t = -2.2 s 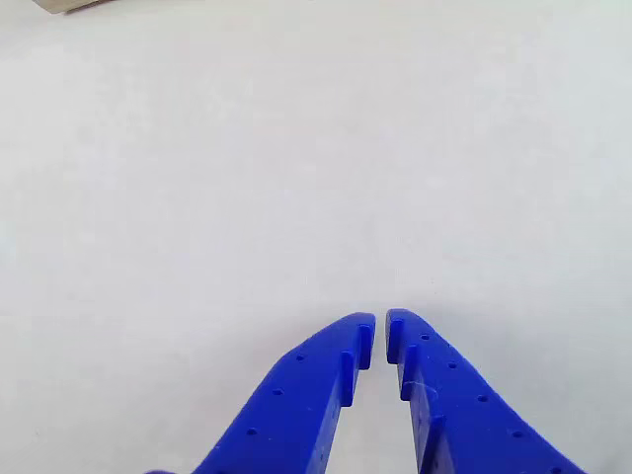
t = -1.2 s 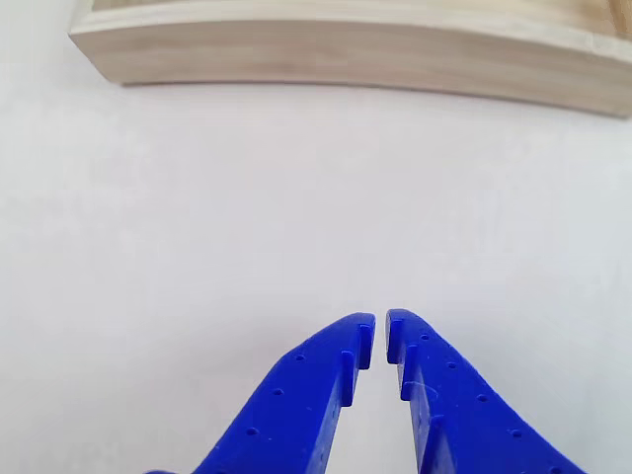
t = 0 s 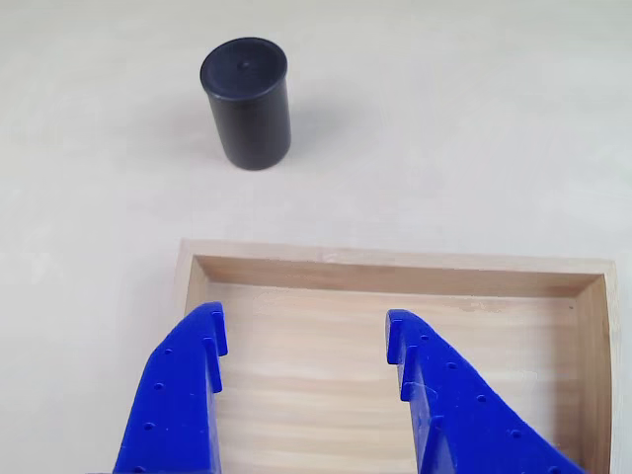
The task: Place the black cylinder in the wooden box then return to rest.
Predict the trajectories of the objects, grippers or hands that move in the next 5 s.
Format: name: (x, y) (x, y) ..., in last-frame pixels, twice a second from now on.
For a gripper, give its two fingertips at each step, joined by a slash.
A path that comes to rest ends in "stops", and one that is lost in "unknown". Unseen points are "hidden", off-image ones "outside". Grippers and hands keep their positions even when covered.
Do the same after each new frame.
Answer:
black cylinder: (248, 103) (267, 173) (286, 244) (254, 259) (238, 272) (265, 301) (275, 324) (274, 342) (274, 359) (287, 357) (300, 355)
blue gripper: (215, 306)/(393, 313) (179, 309)/(393, 313) (143, 311)/(393, 313) (135, 312)/(393, 313) (135, 312)/(393, 313) (135, 312)/(393, 313) (144, 311)/(393, 313) (158, 309)/(393, 313) (173, 307)/(393, 313) (188, 307)/(393, 313) (204, 306)/(393, 313)

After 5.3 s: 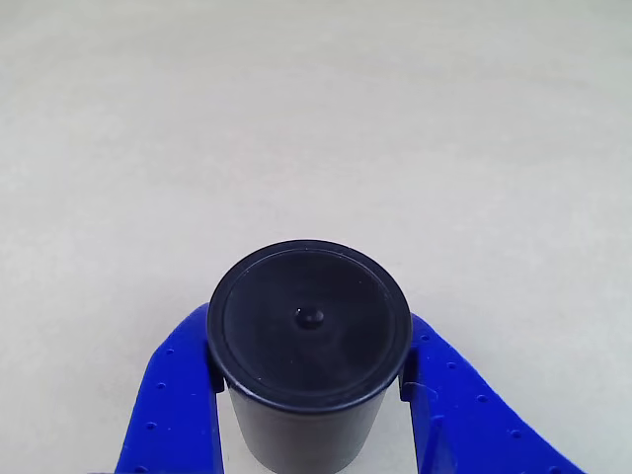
black cylinder: (309, 354) (309, 363) stops

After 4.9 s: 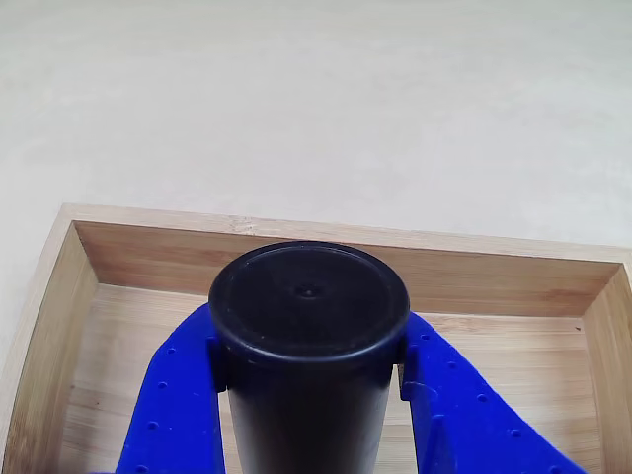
black cylinder: (308, 366) (308, 367) (308, 367) (308, 359) (307, 343) (304, 390) (309, 389) (325, 285) (330, 195) (311, 107) (288, 18)
blue gripper: (217, 306)/(393, 313) (217, 306)/(393, 313) (217, 306)/(393, 313) (211, 306)/(393, 313) (185, 306)/(393, 313) (173, 307)/(393, 313) (173, 307)/(393, 313) (206, 306)/(393, 313) (329, 313)/(393, 313) (362, 316)/(393, 313) (368, 317)/(393, 313)

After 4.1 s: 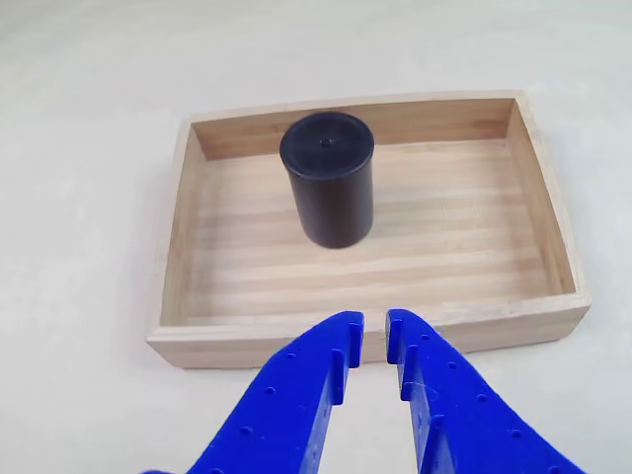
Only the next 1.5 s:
black cylinder: (330, 179) (307, 89) (283, 0) hidden

